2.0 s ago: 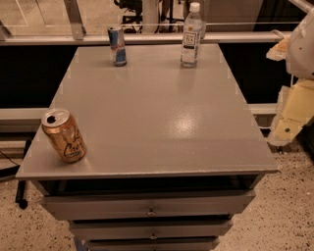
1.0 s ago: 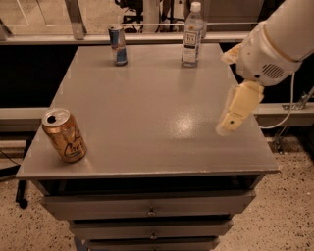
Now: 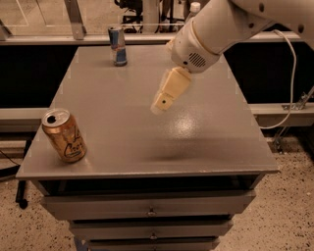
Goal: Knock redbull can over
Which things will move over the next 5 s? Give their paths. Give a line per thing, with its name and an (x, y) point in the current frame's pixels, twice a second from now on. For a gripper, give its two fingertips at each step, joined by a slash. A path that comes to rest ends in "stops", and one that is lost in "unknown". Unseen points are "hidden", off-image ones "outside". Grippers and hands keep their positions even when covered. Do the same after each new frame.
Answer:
blue and silver Red Bull can: (118, 46) (118, 46) (118, 46) (118, 46) (118, 46) (118, 46) (118, 46) (118, 46) (117, 46) (126, 48) (141, 59)
robot gripper: (155, 110)/(167, 45) (140, 104)/(157, 46) (126, 95)/(147, 45) (115, 84)/(141, 41) (108, 74)/(137, 37) (102, 65)/(134, 32) (97, 57)/(123, 29) (101, 49)/(117, 33) (106, 46)/(117, 36) (116, 48)/(126, 37) (130, 62)/(140, 47)

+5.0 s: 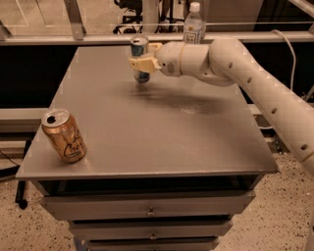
blue and silver Red Bull can: (141, 59) (152, 75) (166, 77) (174, 67) (169, 67) (161, 73) (153, 83) (146, 90) (140, 104) stops
robot gripper: (130, 62)/(140, 47) (142, 78)/(151, 61) (156, 83)/(164, 63) (164, 74)/(173, 53) (160, 75)/(168, 52) (153, 83)/(158, 59) (148, 95)/(148, 69) (147, 102)/(138, 72) (156, 113)/(127, 67) (165, 113)/(148, 64) (174, 113)/(169, 62)

